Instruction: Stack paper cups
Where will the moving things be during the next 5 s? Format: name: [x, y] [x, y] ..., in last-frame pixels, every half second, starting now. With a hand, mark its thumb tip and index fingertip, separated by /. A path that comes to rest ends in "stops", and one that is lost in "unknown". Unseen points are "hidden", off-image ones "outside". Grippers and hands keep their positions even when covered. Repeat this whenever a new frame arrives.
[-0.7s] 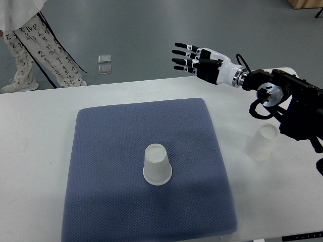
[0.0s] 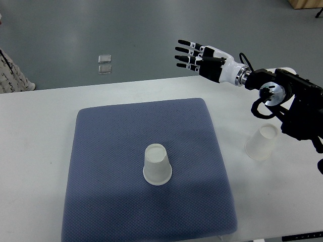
white paper cup: [262, 143] [262, 143] [262, 143] [262, 143] [262, 143] [262, 143] [262, 143] [261, 142] [258, 134] [226, 124] [181, 129]
robot hand: [175, 57]/[178, 41] [197, 55]/[196, 36] [218, 53]/[215, 31] [252, 94]/[243, 61] [275, 127]/[260, 89] [280, 144]/[262, 109] [275, 147]/[258, 116] [270, 146]/[256, 118] [267, 138]/[254, 114] [238, 126]/[220, 101] [196, 129]/[171, 106]

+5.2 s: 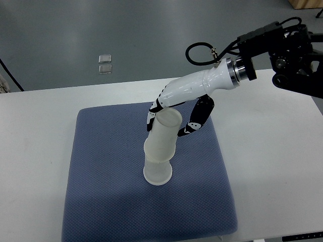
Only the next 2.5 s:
white paper cup: [163, 136] [155, 142] [154, 144] [156, 158] [157, 162] [157, 162]
robot hand: [178, 135]/[149, 113] [170, 141]/[140, 124] [167, 143]/[138, 128] [174, 144]/[129, 129] [173, 110]/[143, 76] [180, 65]/[181, 48]

